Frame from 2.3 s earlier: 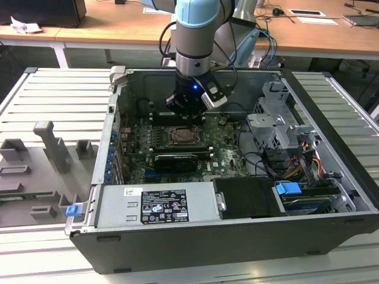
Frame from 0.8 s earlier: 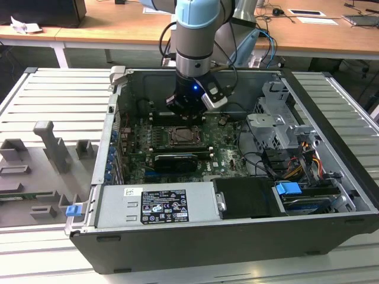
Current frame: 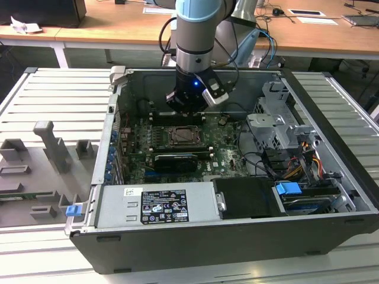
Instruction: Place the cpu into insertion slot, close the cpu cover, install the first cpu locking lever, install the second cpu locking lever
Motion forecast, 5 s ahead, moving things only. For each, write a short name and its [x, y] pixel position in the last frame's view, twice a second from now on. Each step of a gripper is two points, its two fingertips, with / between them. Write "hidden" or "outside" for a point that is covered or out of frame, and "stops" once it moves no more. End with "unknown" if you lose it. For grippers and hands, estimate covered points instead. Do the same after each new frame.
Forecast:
gripper: [189, 124]/[189, 124] [189, 124]/[189, 124] [189, 125]/[189, 125] [190, 126]/[189, 126] [190, 127]/[189, 127] [190, 125]/[190, 125] [190, 120]/[190, 121] [191, 124]/[191, 124] [192, 128]/[191, 128] [192, 129]/[192, 129] [192, 132]/[192, 132]

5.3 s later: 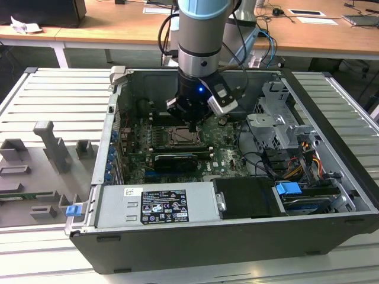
gripper: [192, 133]/[192, 133] [193, 136]/[192, 136] [191, 138]/[191, 138] [191, 138]/[191, 138] [191, 138]/[191, 138] [191, 138]/[191, 138] [188, 139]/[188, 139] [185, 142]/[184, 142] [182, 143]/[182, 143] [178, 143]/[178, 143] [176, 144]/[176, 144]

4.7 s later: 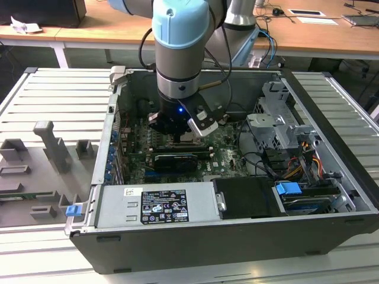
gripper: [177, 143]/[177, 143] [176, 144]/[175, 144] [174, 144]/[173, 144] [173, 146]/[173, 146] [172, 147]/[172, 147] [170, 147]/[170, 147] [168, 147]/[168, 147] [168, 148]/[168, 148] [168, 148]/[168, 148] [168, 147]/[167, 147] [168, 144]/[167, 145]

